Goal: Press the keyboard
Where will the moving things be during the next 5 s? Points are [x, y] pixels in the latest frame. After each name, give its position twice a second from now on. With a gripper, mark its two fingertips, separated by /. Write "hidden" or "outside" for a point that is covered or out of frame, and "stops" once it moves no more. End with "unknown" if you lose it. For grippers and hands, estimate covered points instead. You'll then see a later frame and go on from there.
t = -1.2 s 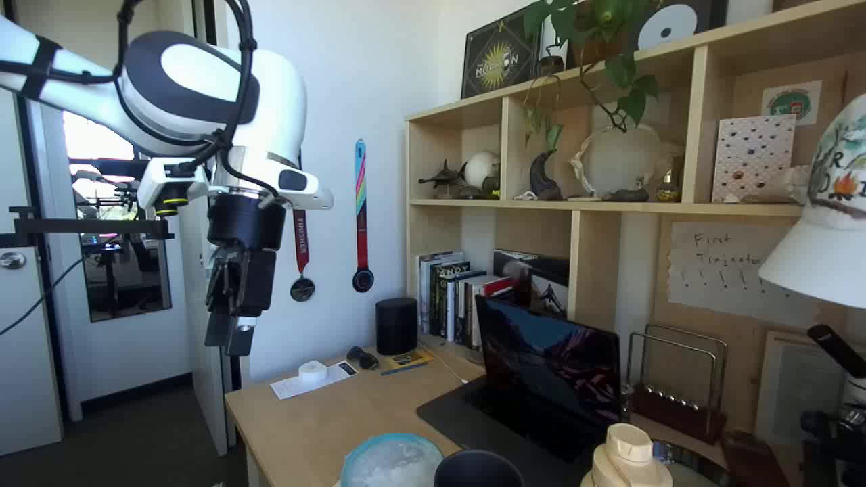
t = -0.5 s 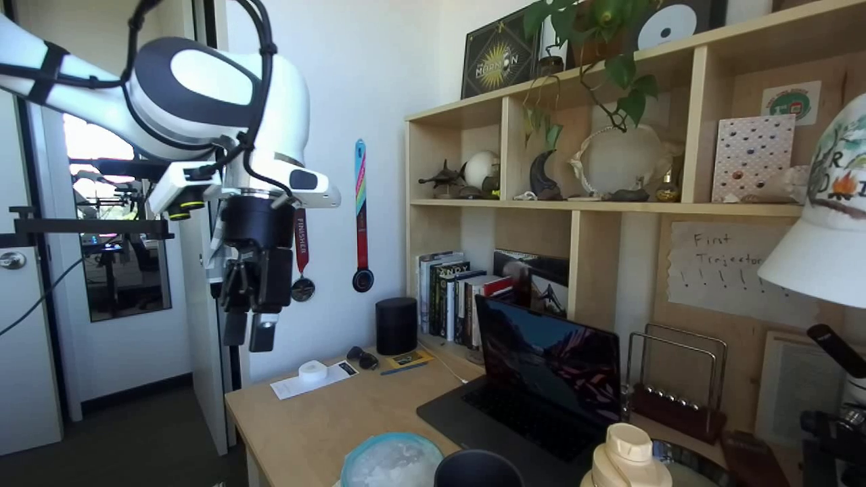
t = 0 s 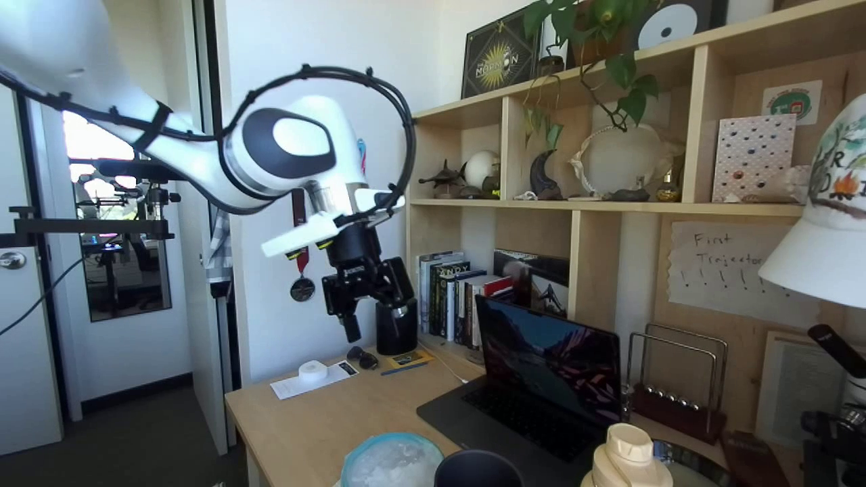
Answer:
gripper: [398, 334]/[355, 339] [468, 332]/[426, 337] [478, 336]/[438, 338] [478, 335]/[439, 336] [500, 353]/[464, 351] [505, 374]/[491, 371] [503, 385]/[501, 384] [504, 403]/[501, 402] [503, 413]/[500, 412] stops

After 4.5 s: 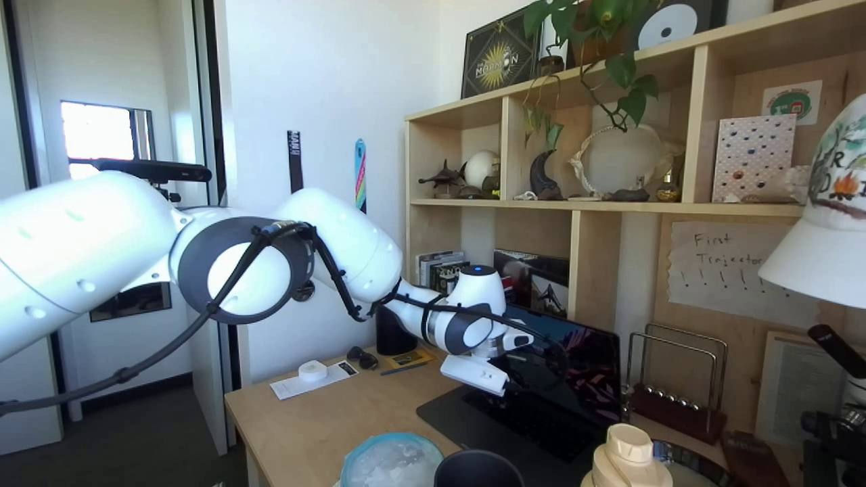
gripper: [502, 413]/[499, 412] [502, 413]/[499, 412] [505, 410]/[502, 409] [510, 401]/[507, 400] [504, 412]/[502, 410] [505, 411]/[502, 410] [513, 402]/[510, 401] [521, 376]/[518, 375] [513, 350]/[510, 349] [501, 335]/[499, 334] [486, 322]/[483, 321]

